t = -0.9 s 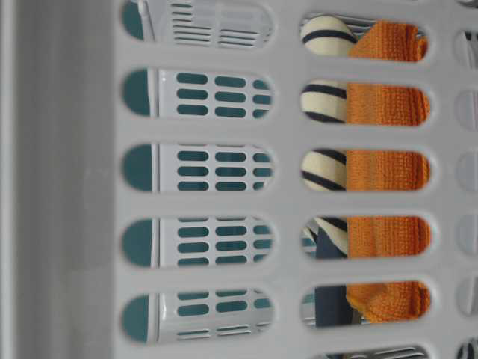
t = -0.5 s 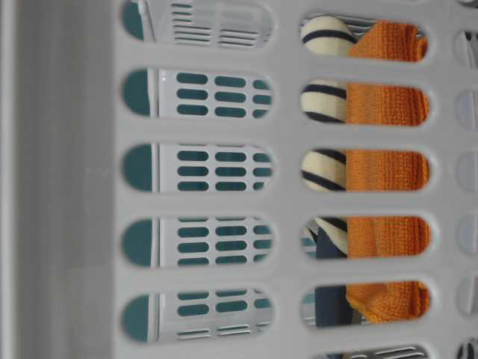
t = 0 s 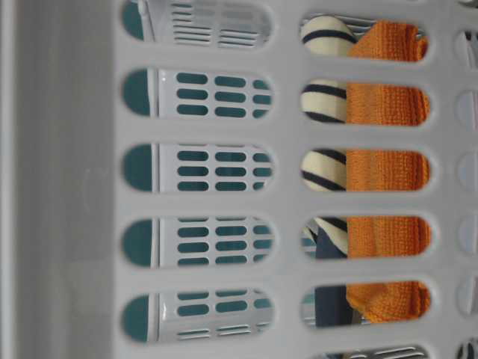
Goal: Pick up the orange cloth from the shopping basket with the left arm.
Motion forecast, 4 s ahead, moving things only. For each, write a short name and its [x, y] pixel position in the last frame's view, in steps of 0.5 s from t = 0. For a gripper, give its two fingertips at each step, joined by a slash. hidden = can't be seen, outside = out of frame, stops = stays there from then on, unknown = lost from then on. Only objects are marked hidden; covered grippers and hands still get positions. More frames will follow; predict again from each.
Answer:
orange knitted cloth: [390, 172] [390, 172] [390, 172] [393, 173] [397, 174] [355, 185] hidden hidden hidden
black robot gripper: outside [229, 187]/[212, 200] [369, 173]/[331, 187] [409, 157]/[372, 172] [431, 152]/[411, 161] [380, 169]/[373, 172] outside outside outside

